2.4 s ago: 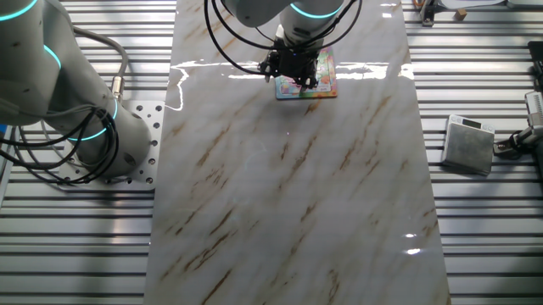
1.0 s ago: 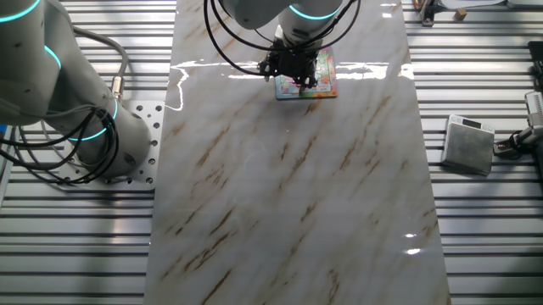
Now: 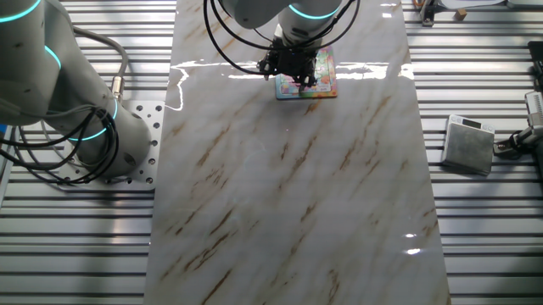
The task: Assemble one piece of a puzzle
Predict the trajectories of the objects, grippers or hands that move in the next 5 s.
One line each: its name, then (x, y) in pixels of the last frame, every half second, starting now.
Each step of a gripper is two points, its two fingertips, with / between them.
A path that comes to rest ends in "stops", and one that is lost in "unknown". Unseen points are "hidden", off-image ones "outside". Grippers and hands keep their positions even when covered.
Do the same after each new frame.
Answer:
gripper: (269, 79)/(299, 89) (269, 78)/(299, 88) (270, 77)/(299, 86) (270, 74)/(300, 84) (270, 67)/(299, 79) (264, 66)/(293, 78) (261, 66)/(289, 78) stops

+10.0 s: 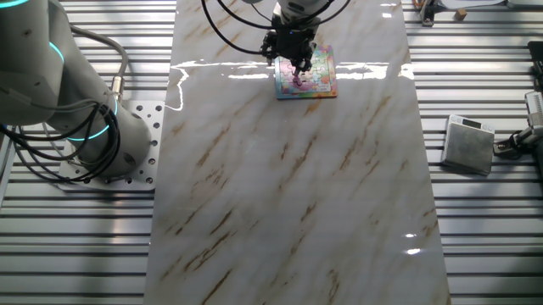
gripper: (273, 66)/(294, 74) (274, 66)/(296, 74) (276, 66)/(297, 74) (276, 67)/(297, 75) (275, 68)/(297, 76) (275, 70)/(297, 77) (275, 70)/(296, 77) (276, 66)/(298, 74) (281, 60)/(302, 68) stops

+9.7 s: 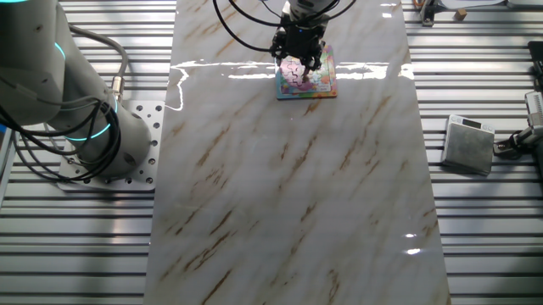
gripper: (282, 66)/(304, 73) (282, 66)/(304, 74) (284, 66)/(305, 74) (283, 67)/(305, 74) (283, 67)/(305, 74) (283, 67)/(305, 74) (282, 66)/(304, 74) (280, 65)/(305, 74) (275, 65)/(304, 75) (273, 66)/(302, 76) (270, 66)/(299, 76)

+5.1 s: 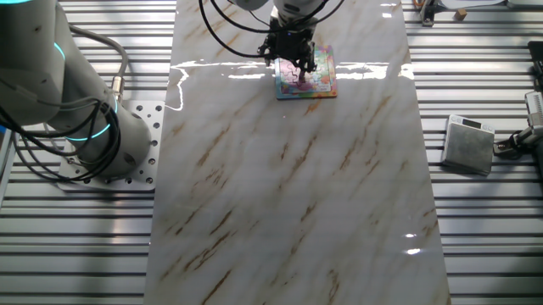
gripper: (270, 66)/(299, 75) (271, 64)/(300, 73) (271, 64)/(300, 73) (271, 62)/(300, 71) (276, 66)/(298, 73) (282, 69)/(304, 76) stops

